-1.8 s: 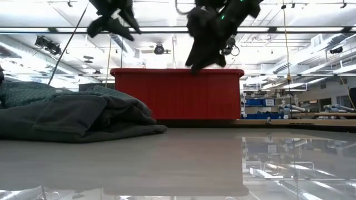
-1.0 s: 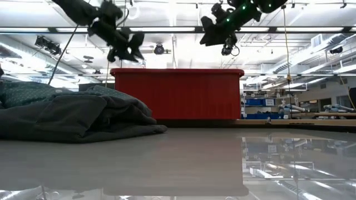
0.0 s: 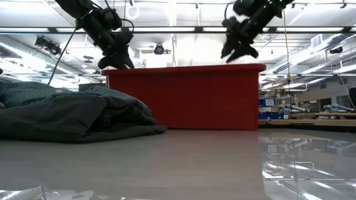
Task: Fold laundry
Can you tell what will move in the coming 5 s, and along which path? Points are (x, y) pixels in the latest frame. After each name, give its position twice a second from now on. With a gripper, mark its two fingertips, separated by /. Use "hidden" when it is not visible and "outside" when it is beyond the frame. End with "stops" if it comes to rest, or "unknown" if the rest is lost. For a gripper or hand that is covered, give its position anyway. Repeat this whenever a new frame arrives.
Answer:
red plastic bin: (184, 98) (189, 97) (194, 97) (195, 97) (194, 96) (194, 96) (194, 96) (194, 96) (195, 97) (195, 96) (191, 94)
navy patterned shirt: hidden hidden hidden hidden (212, 79) (236, 69) (274, 52) (303, 71) (311, 114) stops
robot's left gripper: (129, 78)/(133, 75) (133, 76)/(137, 70) (137, 74)/(141, 69) (136, 75)/(142, 69) (138, 74)/(143, 69) (145, 66)/(149, 62) (162, 22)/(166, 16) (165, 15)/(170, 6) (163, 45)/(170, 36) (169, 80)/(175, 75) (158, 78)/(162, 73)
robot's right gripper: (221, 58)/(226, 62) (203, 77)/(208, 79) (199, 105)/(207, 109) (205, 125)/(211, 125) (204, 95)/(206, 96) (222, 12)/(223, 15) outside (308, 51)/(305, 57) (270, 56)/(272, 74) (230, 77)/(238, 84) (224, 80)/(232, 88)

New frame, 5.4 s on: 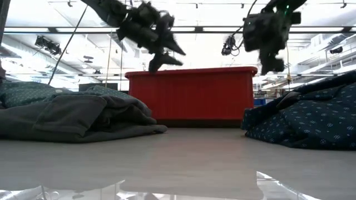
navy patterned shirt: (310, 114) (310, 114) (311, 115) (304, 118) (266, 122) (250, 123) (250, 119) (263, 121) (266, 123) stops
robot's left gripper: (182, 65)/(186, 55) (216, 35)/(220, 21) (290, 39)/(292, 18) (252, 102)/(256, 88) (175, 38)/(173, 27) (205, 74)/(194, 65) (211, 72)/(209, 71) (223, 72)/(223, 71) (191, 93)/(196, 89) (201, 54)/(204, 47) (212, 99)/(216, 94)
robot's right gripper: (259, 59)/(262, 73) (280, 51)/(278, 66) (355, 60)/(353, 75) outside (284, 21)/(287, 50) (351, 64)/(329, 83) outside (296, 96)/(296, 96) (280, 95)/(285, 99) (276, 84)/(271, 89) (277, 123)/(272, 124)

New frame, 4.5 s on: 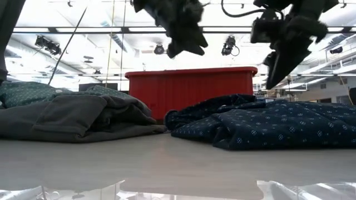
navy patterned shirt: (266, 123) (266, 123) (277, 105) (288, 97) (283, 122) (278, 137) (278, 142) stops
robot's left gripper: (203, 56)/(206, 49) (211, 102)/(215, 97) (193, 103)/(198, 99) (197, 47)/(200, 39) (191, 35)/(193, 23) (198, 54)/(201, 47) (182, 125)/(186, 123) (171, 115)/(175, 114) (178, 95)/(181, 93) (194, 84)/(195, 80) (177, 93)/(178, 90)
robot's right gripper: (273, 85)/(268, 90) (277, 122)/(272, 124) (293, 59)/(292, 60) outside outside outside (275, 94)/(279, 98) (254, 120)/(257, 121) (245, 94)/(248, 95) (242, 72)/(246, 77) (245, 119)/(248, 121)

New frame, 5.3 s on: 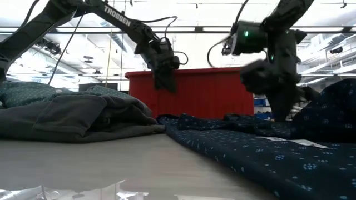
navy patterned shirt: (281, 143) (281, 143) (281, 143) (281, 143) (280, 140) (275, 138) (266, 134) (263, 132) stops
robot's left gripper: (175, 93)/(176, 89) (223, 93)/(224, 89) (232, 115)/(235, 111) (225, 116)/(225, 116) (213, 91)/(213, 91) (196, 98)/(196, 98) (187, 100)/(187, 100) (181, 102)/(181, 102) stops
robot's right gripper: (280, 124)/(281, 124) (279, 76)/(285, 80) (294, 62)/(303, 68) (309, 67)/(312, 69) (300, 46)/(311, 58) outside outside outside outside outside outside

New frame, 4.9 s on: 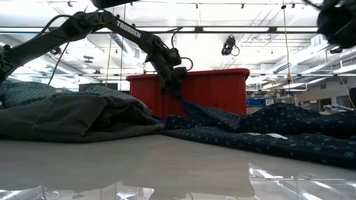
navy patterned shirt: (263, 132) (263, 132) (263, 132) (263, 132) (263, 132) (264, 131) (271, 125) (272, 116) (262, 125) (255, 124) (254, 124)
robot's left gripper: (183, 101)/(183, 101) (183, 101)/(183, 101) (185, 101)/(185, 101) (185, 101)/(185, 101) (185, 101)/(185, 101) (185, 101)/(185, 101) (186, 91)/(186, 91) (179, 88)/(179, 88) (161, 108)/(161, 108) (153, 108)/(153, 108) (151, 107)/(151, 107)
robot's right gripper: outside (355, 112)/outside outside (349, 109)/outside (355, 115)/outside (349, 131)/outside outside outside (345, 83)/outside outside outside

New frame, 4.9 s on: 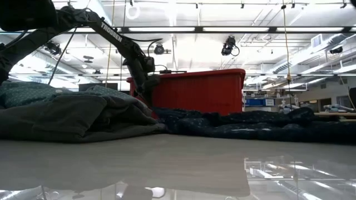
navy patterned shirt: (254, 124) (254, 124) (254, 124) (254, 124) (256, 123) (264, 110) (267, 110) (267, 120) (267, 125) (267, 126) (268, 128)
robot's left gripper: (151, 108)/(151, 108) (152, 107)/(152, 107) (154, 107)/(154, 107) (157, 107)/(157, 107) (157, 107)/(157, 107) (147, 94)/(147, 94) (145, 98)/(145, 98) (133, 114)/(133, 114) (134, 116)/(135, 113) (142, 117)/(143, 114) (153, 114)/(154, 110)
robot's right gripper: outside outside outside (324, 121)/(336, 123) (344, 113)/(344, 113) (348, 60)/(348, 60) outside outside outside outside outside

